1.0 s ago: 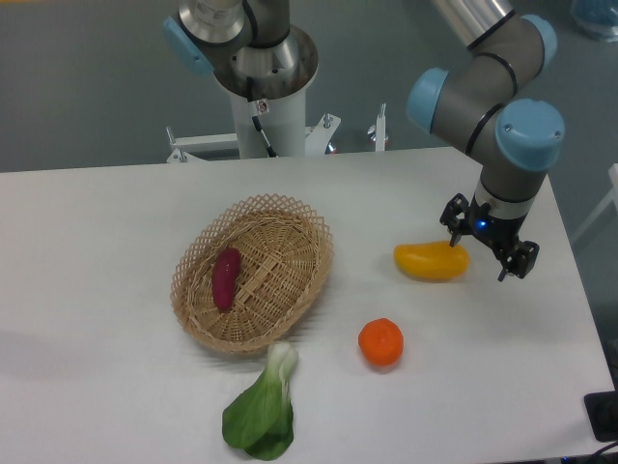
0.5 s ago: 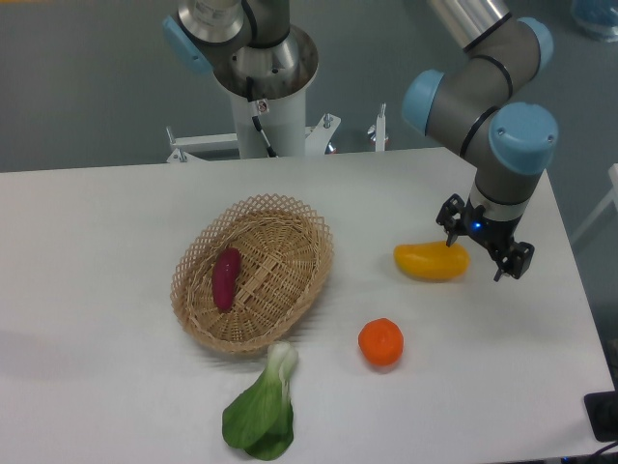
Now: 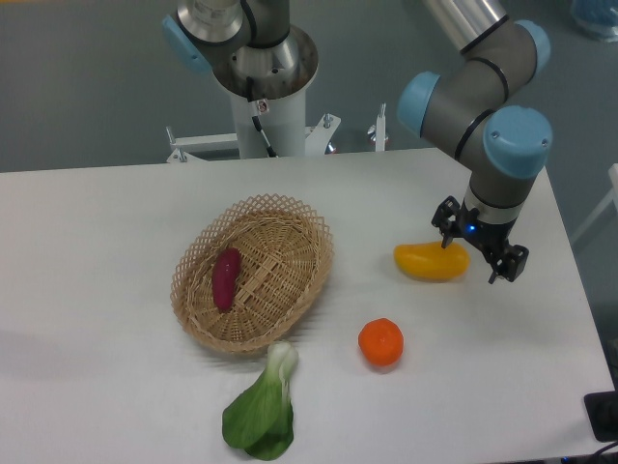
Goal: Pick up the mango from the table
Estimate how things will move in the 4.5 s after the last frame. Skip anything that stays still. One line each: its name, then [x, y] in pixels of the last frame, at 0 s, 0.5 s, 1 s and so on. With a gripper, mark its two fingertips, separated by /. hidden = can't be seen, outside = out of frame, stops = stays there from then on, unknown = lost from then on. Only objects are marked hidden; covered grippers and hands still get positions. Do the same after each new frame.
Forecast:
yellow mango: [432, 261] [432, 261] [432, 261] [432, 261] [432, 261] [431, 260] [435, 258] [443, 263] [446, 275] [448, 284]
gripper: [491, 278]/[447, 246] [485, 278]/[442, 245] [461, 280]/[425, 244] [443, 271]/[419, 230] [442, 276]/[417, 236] [434, 276]/[412, 239] [444, 273]/[428, 250] [440, 272]/[419, 251] [443, 279]/[420, 258] [468, 302]/[442, 281]

